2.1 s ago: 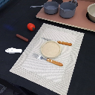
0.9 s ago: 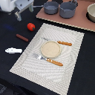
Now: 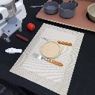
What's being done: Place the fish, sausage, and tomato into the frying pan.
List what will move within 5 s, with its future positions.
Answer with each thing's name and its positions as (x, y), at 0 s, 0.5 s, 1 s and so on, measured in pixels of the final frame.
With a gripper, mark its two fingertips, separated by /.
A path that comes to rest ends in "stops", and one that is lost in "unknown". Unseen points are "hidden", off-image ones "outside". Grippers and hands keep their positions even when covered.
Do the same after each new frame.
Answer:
white toy fish: (14, 51) (14, 51) (14, 51) (14, 51) (14, 51) (13, 51) (15, 48) (21, 31) (30, 10) hidden hidden
gripper: (8, 38)/(19, 29) (9, 44)/(15, 34) (11, 48)/(16, 37) (11, 52)/(16, 42) (11, 55)/(16, 44) (11, 53)/(14, 48) (13, 50)/(15, 46) (19, 33)/(21, 29) (29, 9)/(29, 6) outside outside

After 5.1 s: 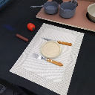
white toy fish: hidden hidden (51, 5) (52, 7) (52, 8) stops
gripper: outside outside (52, 5)/(51, 2) outside outside (49, 3)/outside (41, 13)/(43, 5) (31, 24)/(36, 15) (21, 34)/(29, 26) (15, 37)/(24, 30) (16, 40)/(25, 33)

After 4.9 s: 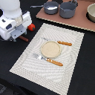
brown sausage: (22, 38) (22, 38) (23, 36) (24, 33) (25, 29) hidden hidden hidden hidden (50, 6) (51, 7)
gripper: (15, 39)/(24, 32) (16, 41)/(25, 34) (18, 40)/(25, 35) (21, 38)/(23, 37) (23, 30)/(25, 28) (33, 13)/(35, 12) outside outside outside (51, 1)/outside (51, 1)/outside

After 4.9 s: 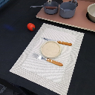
gripper: (51, 0)/outside (46, 4)/outside (40, 9)/(44, 3) (33, 12)/(39, 6) (28, 17)/(36, 11) (26, 19)/(35, 14) (28, 24)/(36, 18) (27, 27)/(35, 22) (28, 30)/(35, 24) (28, 31)/(35, 25) (30, 29)/(34, 26)

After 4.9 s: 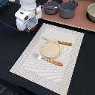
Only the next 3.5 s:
red tomato: (31, 27) (35, 20) (41, 5) hidden hidden (50, 2) (49, 4) (48, 4)
gripper: (29, 30)/(34, 26) (33, 23)/(38, 19) (39, 8)/(43, 4) outside outside outside outside outside

